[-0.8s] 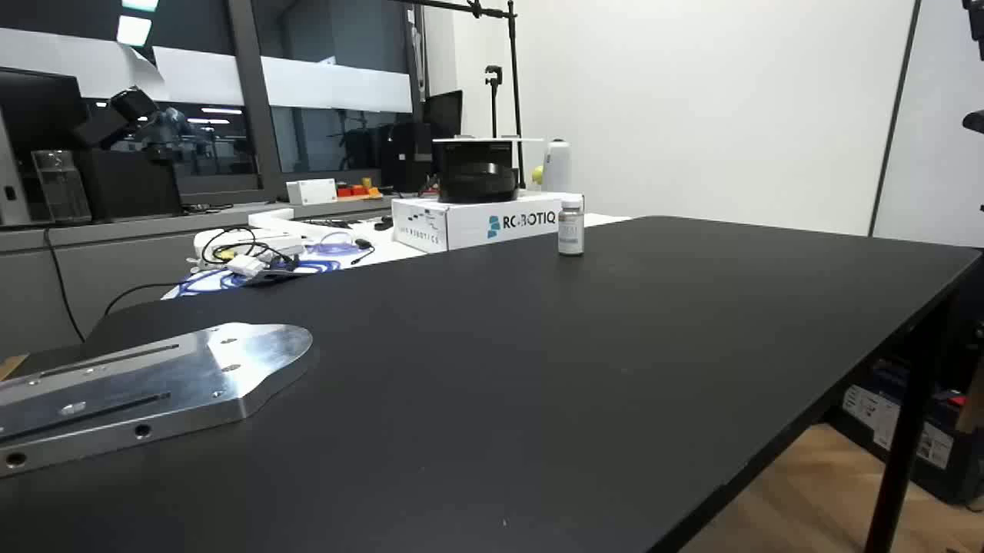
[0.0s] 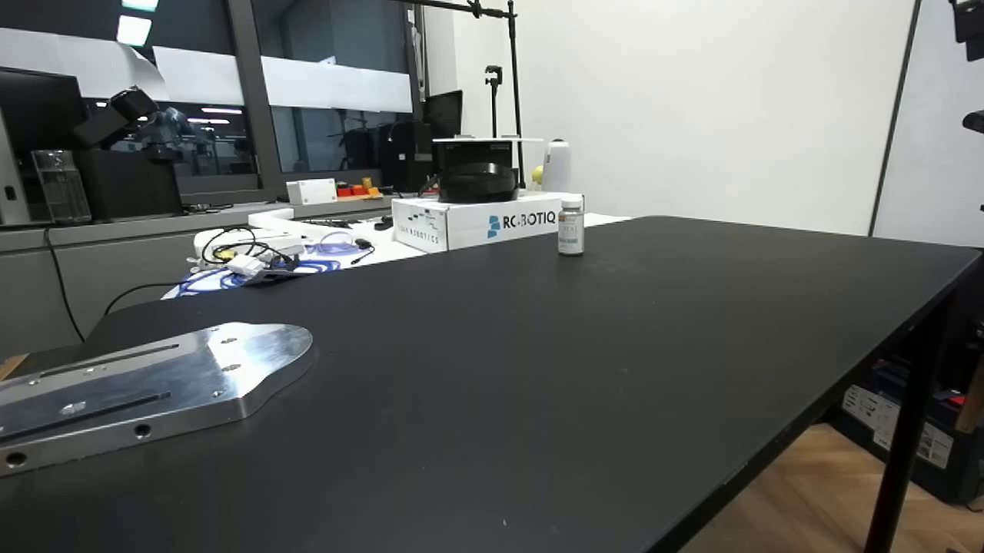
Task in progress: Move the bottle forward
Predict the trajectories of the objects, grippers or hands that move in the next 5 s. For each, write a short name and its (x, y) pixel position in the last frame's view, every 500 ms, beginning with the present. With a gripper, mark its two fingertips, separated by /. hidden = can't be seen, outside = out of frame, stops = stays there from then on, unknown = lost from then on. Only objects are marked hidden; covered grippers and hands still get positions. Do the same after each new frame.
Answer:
small white-capped supplement bottle: (570, 229) (570, 229) (570, 229) (570, 229) (570, 229) (570, 229) (570, 229) (570, 229) (570, 229) (578, 227) (582, 184)
gripper: (979, 57)/(972, 40) (832, 44)/(796, 32) (725, 42)/(677, 31) (728, 44)/(680, 34) (669, 81)/(624, 72) (614, 122)/(570, 117) (595, 155)/(553, 153) (595, 183)/(552, 183) (595, 201)/(558, 202) (588, 208)/(568, 210) (589, 167)/(569, 168)

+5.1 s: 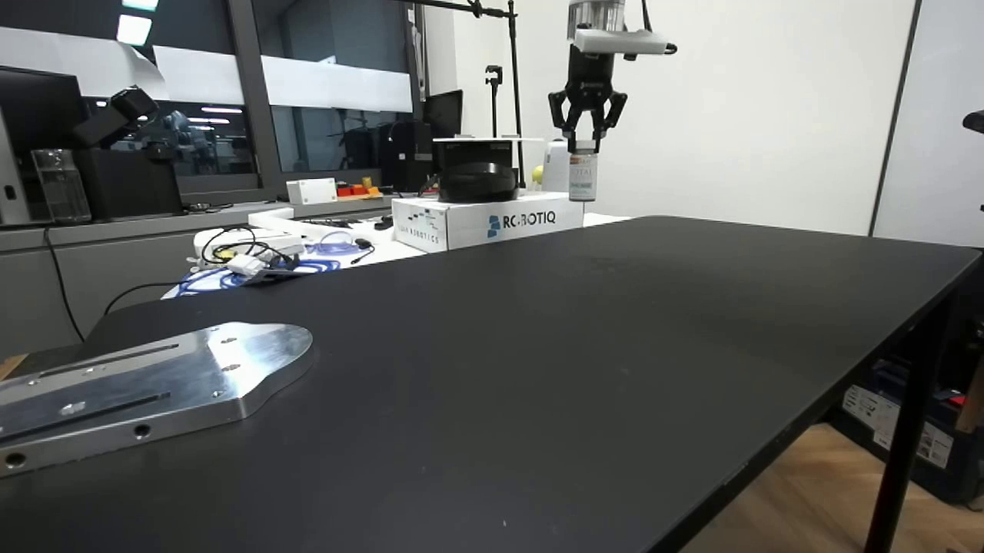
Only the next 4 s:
small white-capped supplement bottle: (583, 172) (594, 154) (617, 172) (634, 221) (665, 265) (691, 281) (697, 287) (702, 292) (706, 295)
gripper: (593, 153)/(572, 153) (603, 131)/(581, 130) (623, 139)/(601, 135) (641, 183)/(623, 181) (670, 224)/(658, 228) (687, 240)/(683, 250) (696, 249)/(693, 260) (696, 237)/(688, 253) (719, 178)/(707, 186)

